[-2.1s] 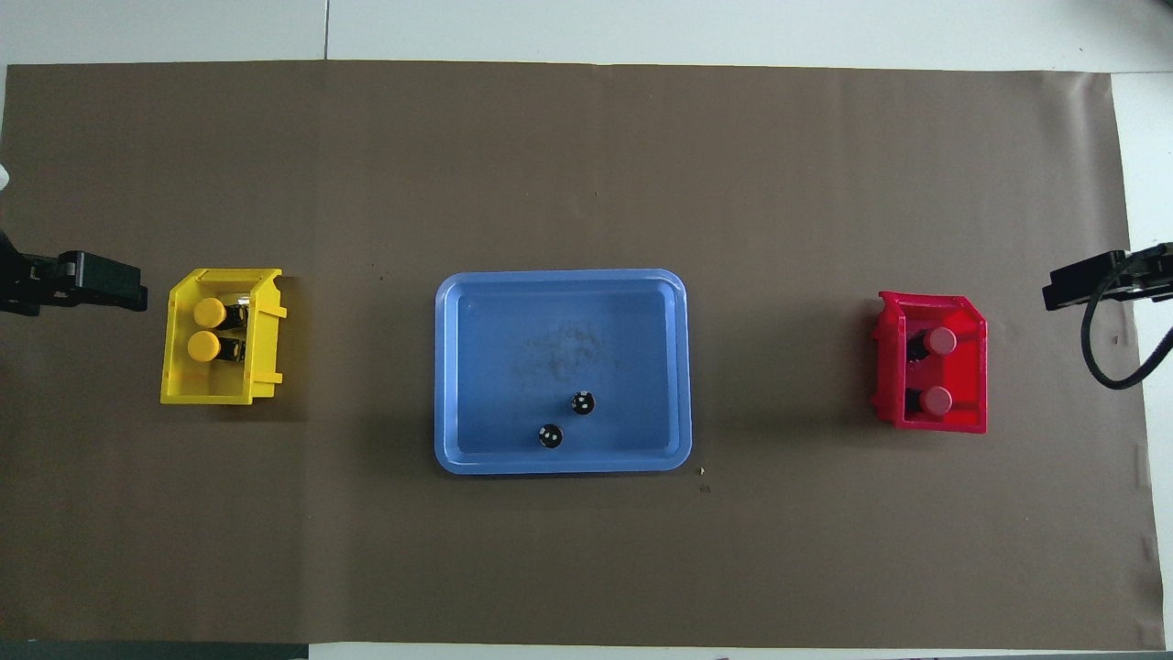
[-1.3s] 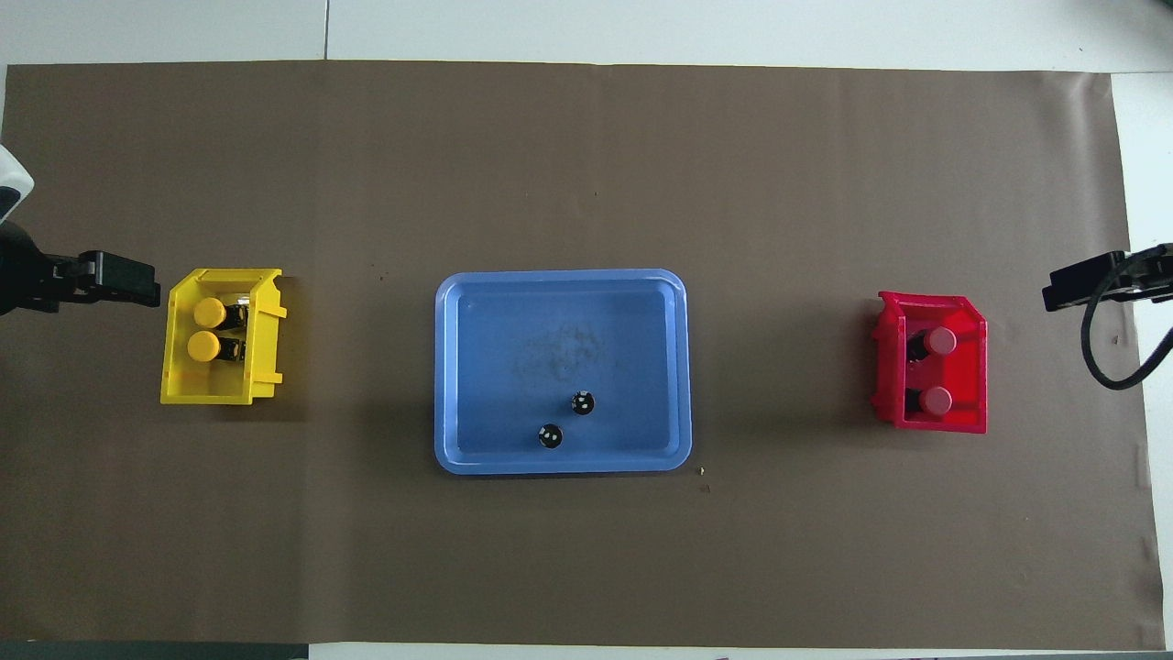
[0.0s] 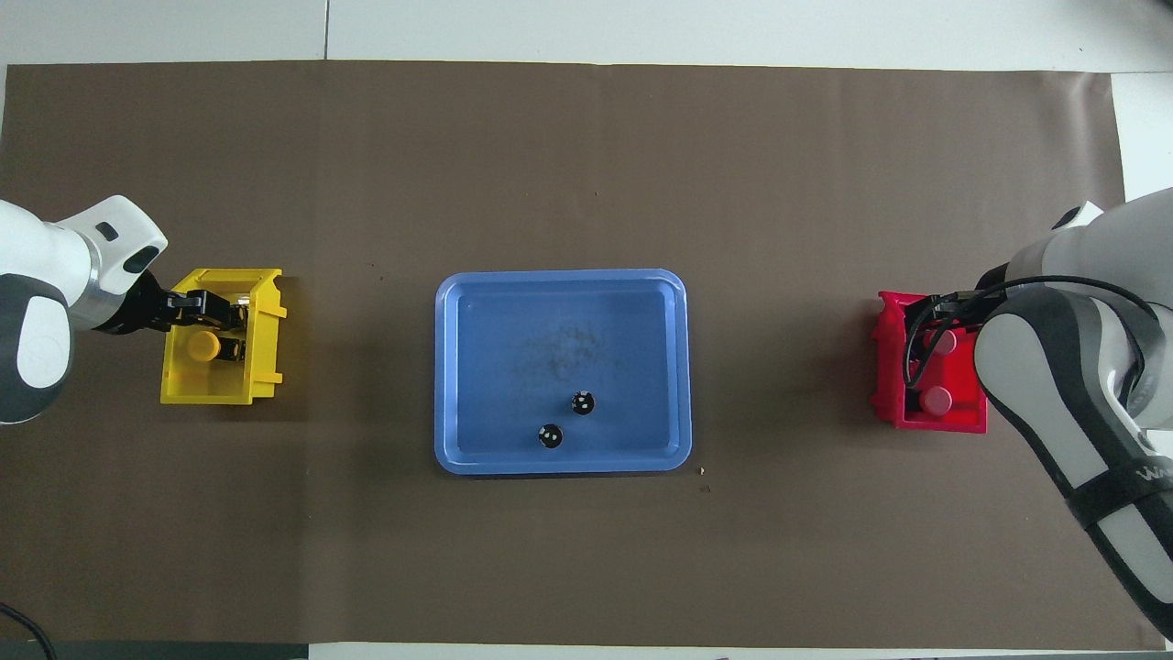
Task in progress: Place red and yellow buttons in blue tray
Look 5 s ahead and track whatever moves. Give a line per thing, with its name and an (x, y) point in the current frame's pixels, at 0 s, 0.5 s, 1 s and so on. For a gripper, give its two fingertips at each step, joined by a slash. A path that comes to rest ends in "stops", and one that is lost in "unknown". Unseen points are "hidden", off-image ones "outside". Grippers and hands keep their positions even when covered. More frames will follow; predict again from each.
yellow button: (214, 346) (214, 346) (214, 346) (214, 346) (214, 346) (208, 350) (172, 355) (304, 334) (421, 333) (478, 343) (537, 339)
red button: (933, 343) (933, 343) (933, 343) (933, 343) (924, 274) hidden hidden hidden hidden (579, 325) (579, 325)
robot's left gripper: (222, 318)/(166, 321) (227, 334)/(173, 335) (230, 341)/(177, 342) (230, 339)/(181, 340) (232, 347)/(184, 347) (219, 351)/(189, 350) (169, 355)/(133, 353) (345, 328)/(311, 328) (421, 325)/(390, 325) (508, 358)/(478, 358) (546, 334)/(518, 336)
robot's right gripper: (966, 324)/(909, 325) (964, 337)/(918, 340) (954, 340)/(916, 343) (948, 338)/(920, 341) (949, 269)/(915, 274) (661, 286)/(626, 285) (602, 306)/(572, 305) (593, 322)/(563, 322) (623, 319)/(564, 315) (865, 261)/(784, 258) (975, 314)/(910, 315)

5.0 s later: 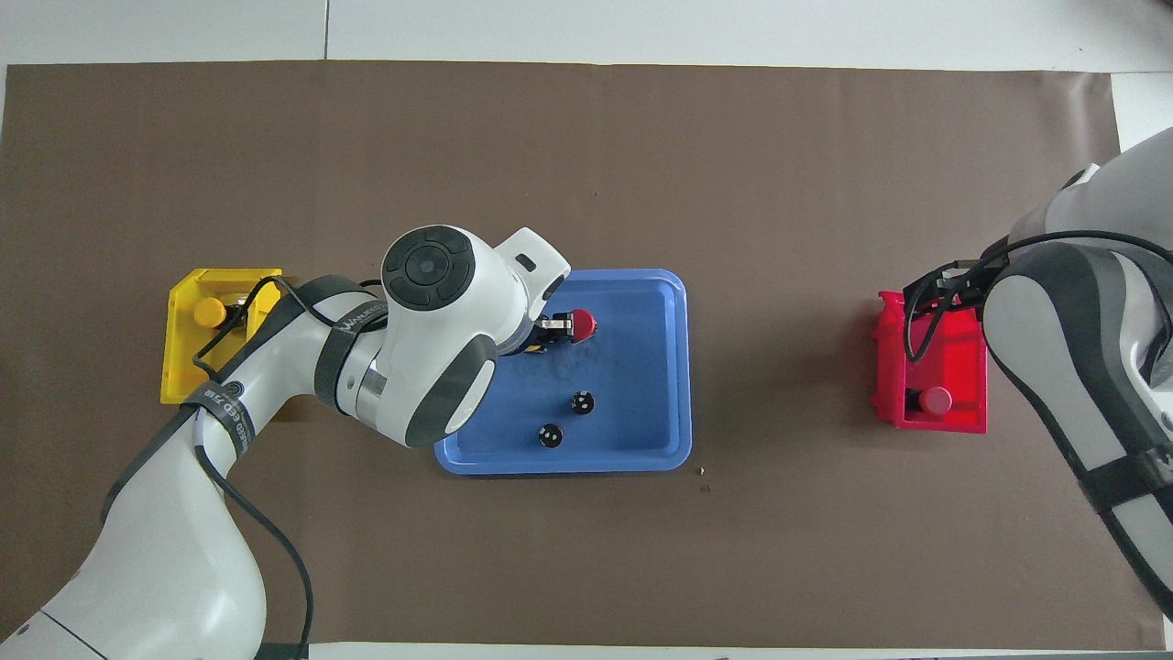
red button: (929, 400) (929, 400) (929, 400) (929, 400) (929, 400) (929, 400) (929, 400) (929, 400) (941, 391) (872, 345) (749, 322)
robot's left gripper: (545, 336)/(516, 337) (549, 327)/(521, 329) (545, 328)/(517, 329) (541, 328)/(510, 329) (543, 329)/(502, 332) (548, 322)/(495, 328) (382, 296)/(295, 310) (111, 288)/(21, 300) (174, 285)/(97, 291) (208, 288)/(159, 291) (218, 297)/(169, 301)
robot's right gripper: (976, 311)/(909, 311) (977, 367)/(923, 373) (962, 379)/(913, 386) (956, 381)/(910, 390) (954, 383)/(911, 393) (954, 386)/(911, 396) (949, 391)/(912, 400) (943, 395)/(916, 402) (956, 388)/(928, 395) (953, 338)/(921, 345) (717, 317)/(684, 317)

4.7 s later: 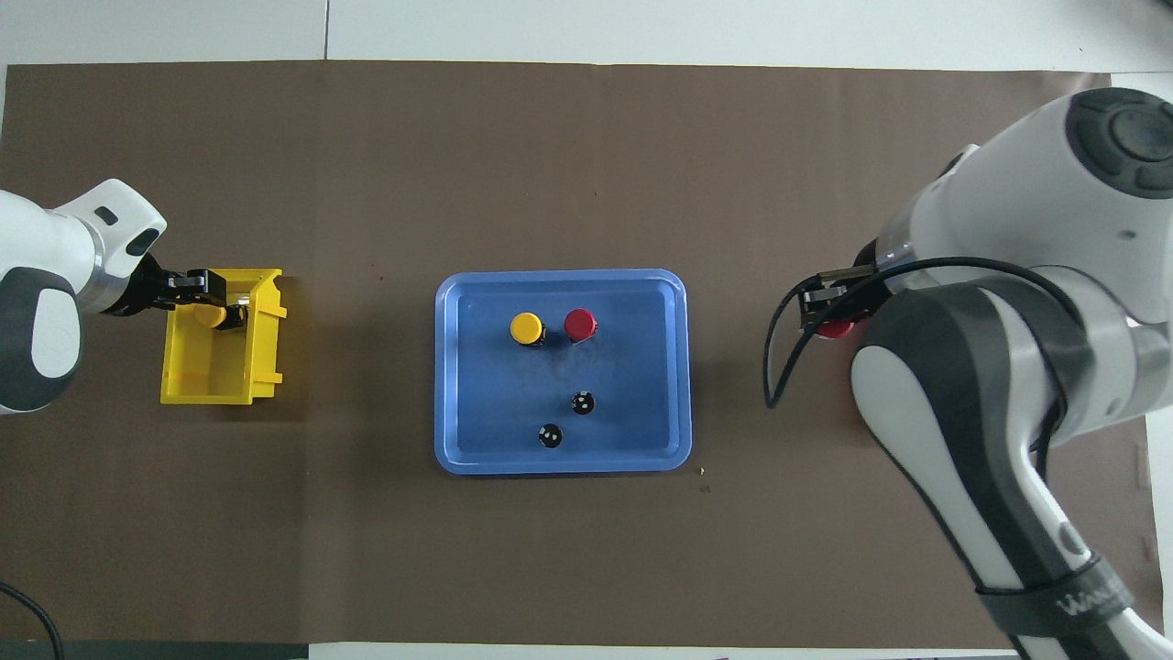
yellow button: (220, 313) (220, 313) (220, 313) (220, 313) (217, 313) (212, 313) (345, 315) (438, 321) (464, 324) (474, 323) (478, 323)
red button: (830, 321) (695, 324) (637, 332) stops
robot's left gripper: (218, 295)/(170, 299) (223, 301)/(174, 305) (229, 307)/(182, 310) (228, 307)/(198, 309) (217, 318)/(187, 320) (193, 309)/(156, 309) (359, 304)/(324, 305) (452, 311)/(420, 310) (473, 314)/(443, 313) (488, 313)/(459, 312) (491, 315)/(462, 314)
robot's right gripper: (844, 314)/(809, 318) (682, 320)/(650, 320) (657, 326)/(627, 325) (651, 335)/(621, 335) (680, 322)/(620, 320) (892, 273)/(805, 262) (1141, 287)/(1034, 275) outside/(1126, 315) outside/(1127, 295) stops

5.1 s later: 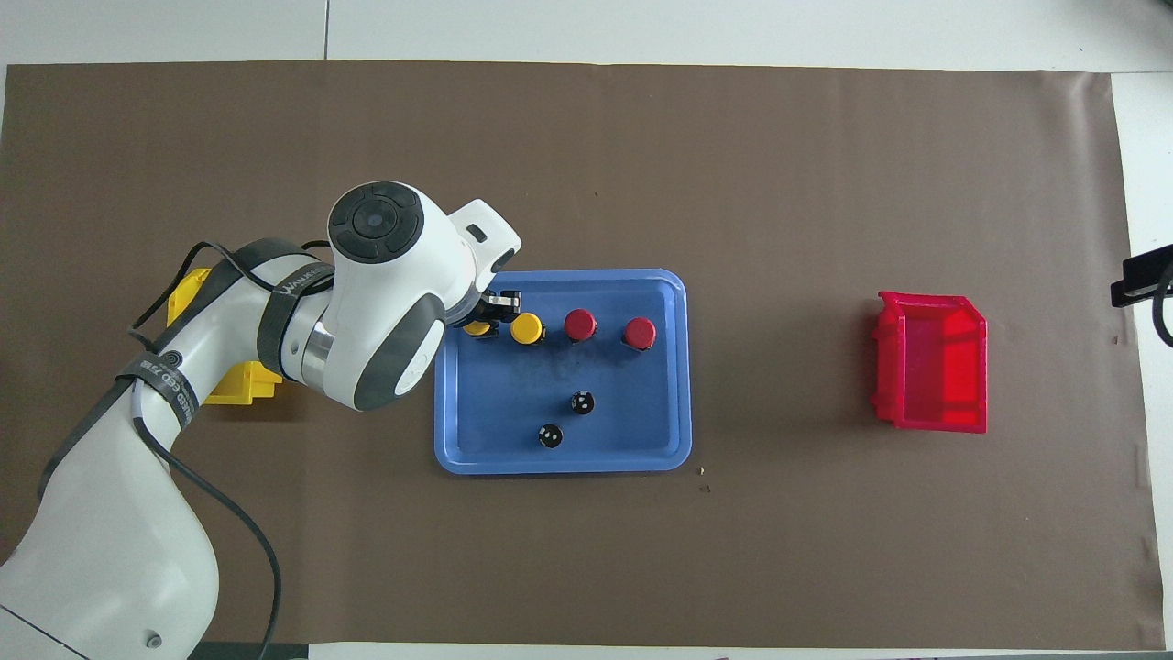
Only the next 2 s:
robot's left gripper: (492, 315)/(462, 315) (494, 315)/(460, 315) (492, 316)/(455, 317) (429, 324)/(341, 332) (261, 312)/(168, 324)

